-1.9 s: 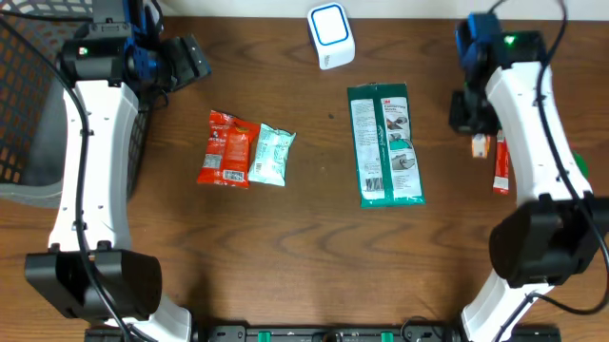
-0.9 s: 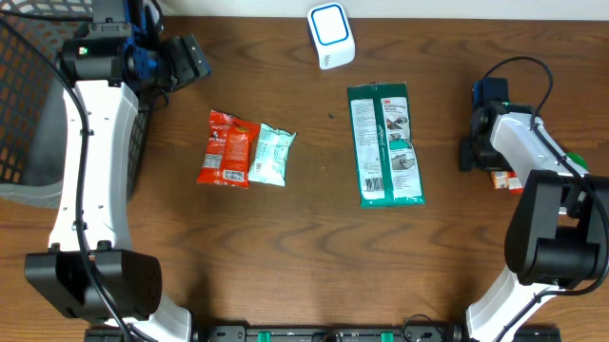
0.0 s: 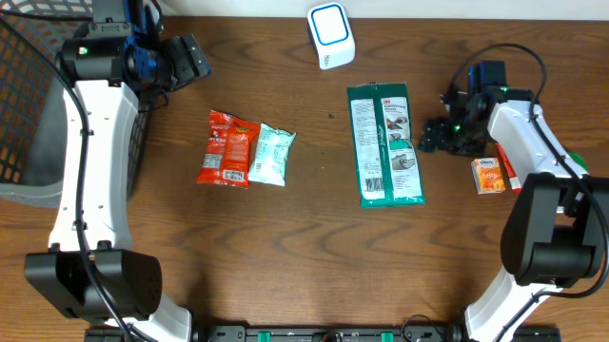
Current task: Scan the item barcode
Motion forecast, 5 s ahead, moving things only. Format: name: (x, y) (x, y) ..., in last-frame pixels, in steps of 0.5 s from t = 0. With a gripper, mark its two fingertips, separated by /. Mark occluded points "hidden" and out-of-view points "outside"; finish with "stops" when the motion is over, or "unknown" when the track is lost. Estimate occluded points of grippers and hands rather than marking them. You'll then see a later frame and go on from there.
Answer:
green 3M package: (385, 144) (385, 144) (385, 144) (385, 144) (387, 158) (387, 167) stops
mint green wipes packet: (271, 155) (271, 155) (271, 155) (271, 155) (271, 155) (271, 155) (271, 155) (271, 155) (271, 155) (286, 153) (304, 150)
robot's right gripper: (420, 146)/(451, 150) (354, 145)/(375, 142) (380, 104)/(380, 104) (381, 108)/(381, 108) (384, 143)/(384, 143) (375, 134)/(378, 134) (299, 113)/(327, 107) (263, 157)/(289, 151) (267, 153)/(295, 151) (279, 158)/(298, 158) (313, 150)/(336, 151)

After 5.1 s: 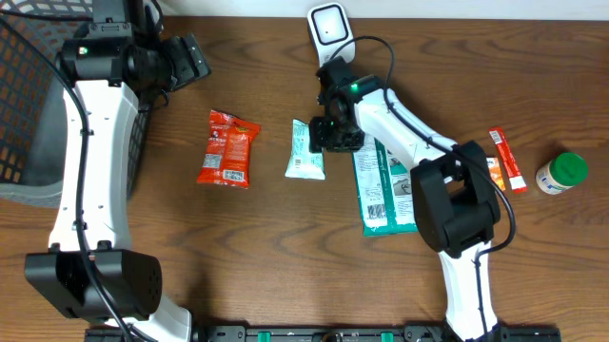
mint green wipes packet: (306, 149) (306, 149) (306, 149) (306, 149) (307, 150) (308, 151) (310, 152) (312, 152) (314, 152) (316, 152) (325, 150)
robot's right gripper: (312, 149)/(334, 149) (310, 142)/(335, 143) (303, 148)/(323, 148) (308, 147)/(322, 149) (307, 147)/(322, 149) (312, 146)/(315, 146) (310, 142)/(336, 143) (309, 146)/(330, 147) (311, 149)/(321, 150) (320, 149)/(320, 149) (334, 145)/(334, 145)

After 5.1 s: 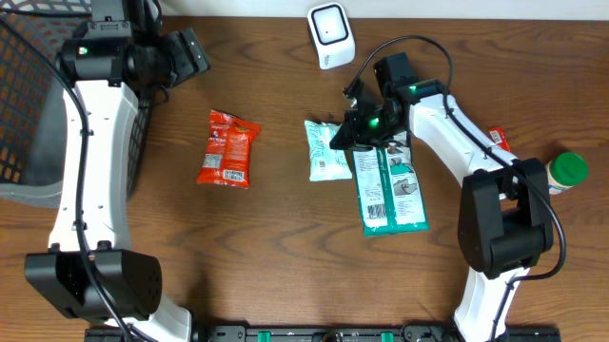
mint green wipes packet: (327, 150) (317, 152) (304, 147) (302, 145) (295, 139) (285, 132) (284, 126) (275, 114) (274, 101) (287, 99) (302, 103)
robot's left gripper: (164, 79)/(204, 58) (179, 109)/(217, 86) (240, 126)/(281, 111) (258, 117)/(293, 107) (271, 119)/(304, 111) (275, 113)/(299, 107) (280, 106)/(284, 105) (274, 100)/(277, 98) (274, 86)/(276, 84) (297, 80)/(298, 79) (316, 89)/(317, 87)
robot's right gripper: (333, 146)/(333, 146) (323, 146)/(323, 146) (310, 140)/(310, 140) (306, 136)/(306, 136) (299, 125)/(299, 125) (287, 119)/(287, 119) (287, 117)/(287, 117) (292, 113)/(291, 117) (304, 103)/(302, 107) (336, 119)/(330, 117) (326, 123)/(321, 115)

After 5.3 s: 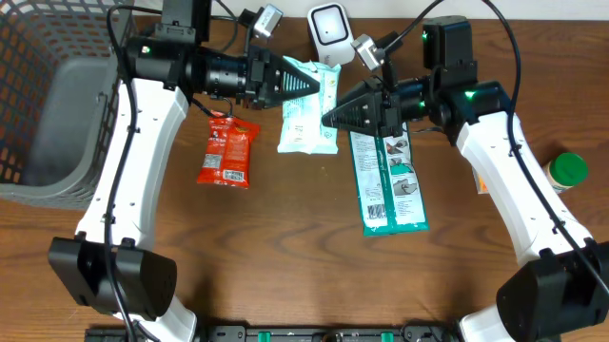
mint green wipes packet: (310, 105) (310, 106) (310, 105) (309, 102) (308, 98) (307, 105) (341, 92) hidden hidden hidden (310, 13)
robot's left gripper: (317, 88)/(318, 87) (317, 88)/(318, 87) (316, 87)/(317, 86) (316, 85)/(317, 84) (311, 79)/(318, 77) (278, 59)/(297, 57) (194, 86)/(227, 75) (151, 91)/(192, 77) (141, 91)/(183, 77) stops
robot's right gripper: (323, 119)/(322, 117) (323, 119)/(319, 111) (316, 112)/(313, 105) (313, 107)/(312, 104) (312, 99)/(312, 99) (312, 108)/(312, 107) (345, 94)/(345, 94) (367, 52)/(367, 52) (336, 13)/(336, 13) outside (317, 11)/(317, 11)

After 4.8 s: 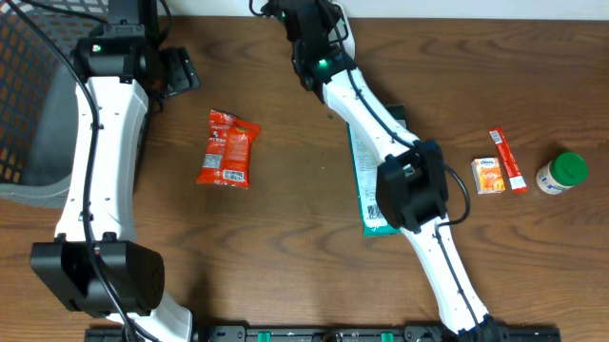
mint green wipes packet: (314, 11) (304, 15) (303, 23) (309, 4) (309, 12) (317, 11) hidden (323, 0) (328, 4) (335, 20) (332, 24)
robot's right gripper: (318, 3)/(318, 3) (318, 17)/(318, 17) (315, 27)/(315, 27) outside (321, 19)/(321, 19) (325, 10)/(325, 10) outside outside outside (336, 20)/(336, 19) (330, 29)/(330, 29)

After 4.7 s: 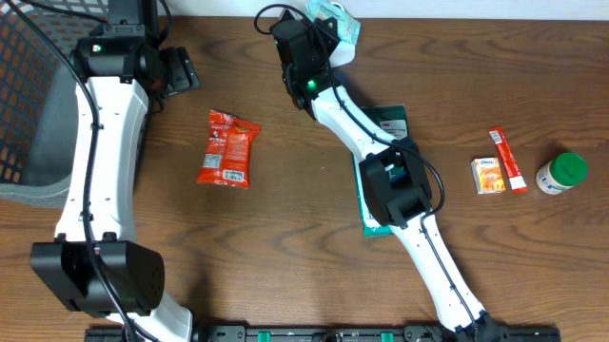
small orange box: (488, 176) (488, 176) hidden hidden (488, 176) (488, 176) (494, 176) (503, 177) stops
mint green wipes packet: (333, 22) (331, 25) hidden hidden (455, 85) (457, 158) (474, 171) (479, 176) (475, 177) stops
robot's right gripper: (333, 24)/(333, 23) (330, 29)/(330, 29) (326, 17)/(326, 17) (382, 21)/(383, 21) (458, 91)/(458, 91) (457, 155)/(457, 155) (477, 170)/(477, 170) (477, 172)/(509, 170) (457, 139)/(502, 139) (401, 141)/(438, 143) (328, 147)/(364, 145)

